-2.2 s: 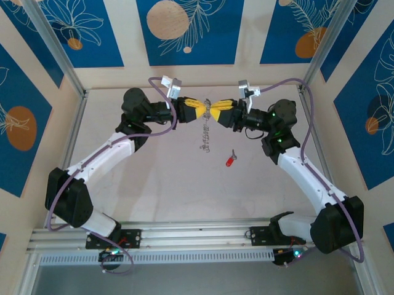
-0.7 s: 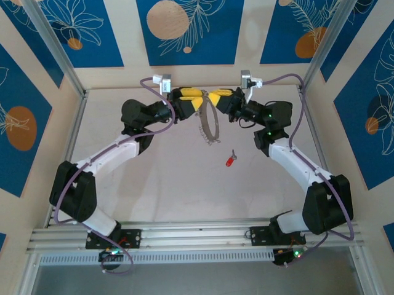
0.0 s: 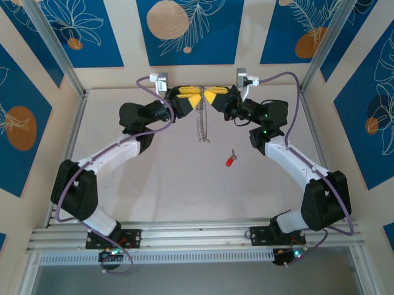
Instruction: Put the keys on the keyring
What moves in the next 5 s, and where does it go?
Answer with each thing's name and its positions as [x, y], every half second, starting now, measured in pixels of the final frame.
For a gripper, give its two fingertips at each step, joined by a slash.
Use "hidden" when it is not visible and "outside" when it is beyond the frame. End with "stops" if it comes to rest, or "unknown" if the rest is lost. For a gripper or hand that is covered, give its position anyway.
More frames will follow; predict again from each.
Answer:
large metal keyring holder with small rings: [202, 115] [201, 114] [202, 115] [202, 116] [204, 116] [205, 116] [207, 118] [207, 127] [202, 124] [202, 124] [206, 123]
robot's left gripper: [200, 91]/[200, 96] [201, 92]/[200, 93] [201, 92]/[201, 94] [202, 92]/[202, 92] [203, 92]/[203, 94] [203, 94]/[203, 94] [204, 96]/[204, 96] [206, 107]/[206, 107] [199, 103]/[199, 103] [200, 103]/[200, 103] [203, 102]/[203, 102]
robot's right gripper: [205, 92]/[205, 91] [203, 92]/[203, 92] [203, 92]/[203, 91] [204, 91]/[204, 91] [204, 91]/[204, 91] [205, 92]/[205, 91] [206, 93]/[206, 90] [235, 96]/[238, 92] [236, 120]/[240, 121] [222, 110]/[224, 109] [214, 104]/[215, 101]

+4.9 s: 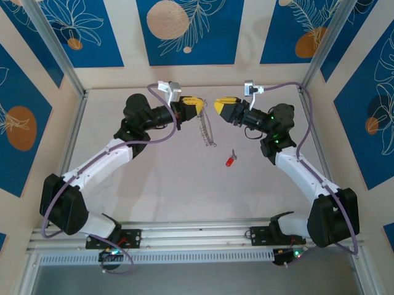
large metal keyring holder with small rings: [206, 124] [208, 123] [206, 123] [205, 122] [207, 120] [209, 119] [207, 119] [209, 117] stops
robot's left gripper: [203, 103]/[203, 103] [205, 100]/[205, 100] [205, 100]/[205, 100] [205, 99]/[205, 99] [206, 99]/[206, 99] [194, 89]/[201, 96] [200, 93]/[205, 98] [206, 93]/[207, 95] [206, 92]/[206, 94] [208, 93]/[207, 95] [209, 94]/[209, 96]
robot's right gripper: [215, 103]/[216, 100] [210, 103]/[211, 100] [209, 102]/[210, 99] [207, 102]/[208, 101] [208, 100]/[208, 100] [211, 98]/[211, 98] stops

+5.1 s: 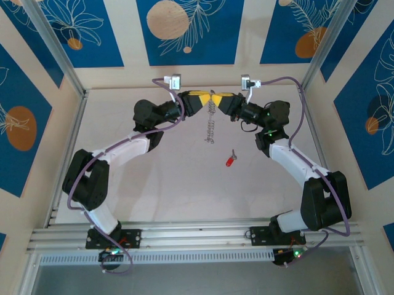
large metal keyring holder with small rings: [211, 117] [213, 118] [215, 119] [216, 121] [210, 124] [205, 127] [204, 128] [204, 128] [200, 131] [197, 133] [195, 133]
robot's left gripper: [210, 95]/[210, 96] [211, 96]/[211, 97] [212, 96]/[212, 96] [211, 101]/[211, 101] [198, 99]/[198, 99] [198, 102]/[198, 103] [200, 109]/[200, 109] [200, 111]/[200, 111] [195, 113]/[195, 114] stops
robot's right gripper: [212, 96]/[213, 96] [213, 96]/[213, 96] [214, 95]/[214, 95] [237, 98]/[239, 94] [237, 119]/[242, 120] [235, 126]/[240, 127] [235, 128]/[239, 131] [237, 142]/[243, 147] [227, 148]/[233, 150] [228, 151]/[234, 153] [229, 153]/[235, 154]

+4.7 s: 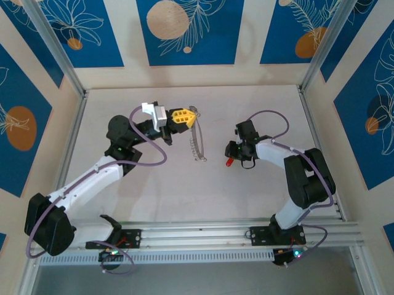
large metal keyring holder with small rings: [196, 134] [195, 132] [198, 133] [198, 133] [196, 133] [198, 133] [201, 130] [200, 130] [200, 130] [202, 129] [203, 129]
robot's left gripper: [195, 116]/[195, 116] [196, 115]/[196, 115] [196, 115]/[196, 115] [197, 115]/[197, 115] [197, 115]/[197, 115] [197, 114]/[197, 114] [199, 111]/[199, 111] stops
robot's right gripper: [228, 153]/[234, 154] [230, 152]/[236, 154] [230, 154]/[233, 155] [231, 154]/[231, 154] [230, 153]/[236, 155] [224, 147]/[230, 147] [224, 153]/[230, 151] [227, 156]/[231, 154] stops

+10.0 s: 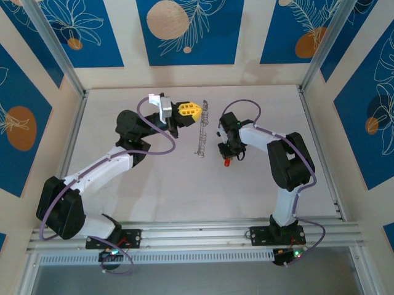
key with red tag: [228, 159] [228, 159] [228, 159] [228, 159] [228, 159] [228, 159] [227, 153] [221, 134] [219, 146] [220, 155] [221, 163]
robot's right gripper: [226, 156]/[228, 155] [226, 155]/[228, 154] [226, 155]/[228, 154] [226, 155]/[228, 154] [226, 155]/[229, 154] [227, 156]/[228, 155] [228, 154]/[228, 154] [222, 122]/[222, 122] [218, 136]/[219, 136] [219, 165]/[220, 165] [218, 165]/[221, 164]

